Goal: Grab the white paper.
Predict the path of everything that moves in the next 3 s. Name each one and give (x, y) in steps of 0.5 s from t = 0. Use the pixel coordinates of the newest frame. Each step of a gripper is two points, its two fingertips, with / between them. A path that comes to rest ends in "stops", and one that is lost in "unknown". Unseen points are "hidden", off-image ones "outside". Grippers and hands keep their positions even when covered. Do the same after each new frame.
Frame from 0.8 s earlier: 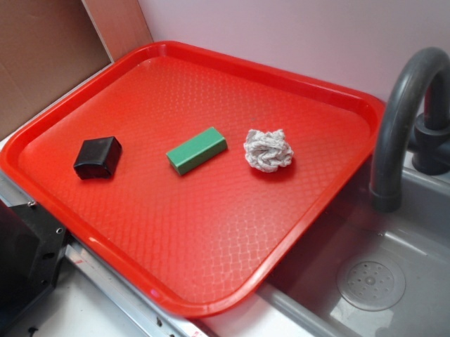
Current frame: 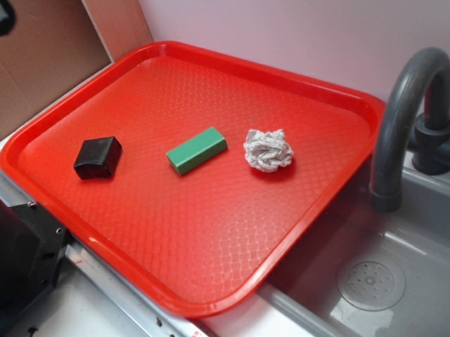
crumpled white paper: (268, 150) (268, 150) (268, 150) (268, 150) (273, 149) (279, 147) (283, 146)
robot's right gripper: outside/(10, 24) (113, 21)/(101, 58) (202, 65)/(171, 106) (253, 91)/(222, 132) (283, 126)/(254, 163) (291, 150)/(260, 183) (280, 154)/(266, 173)

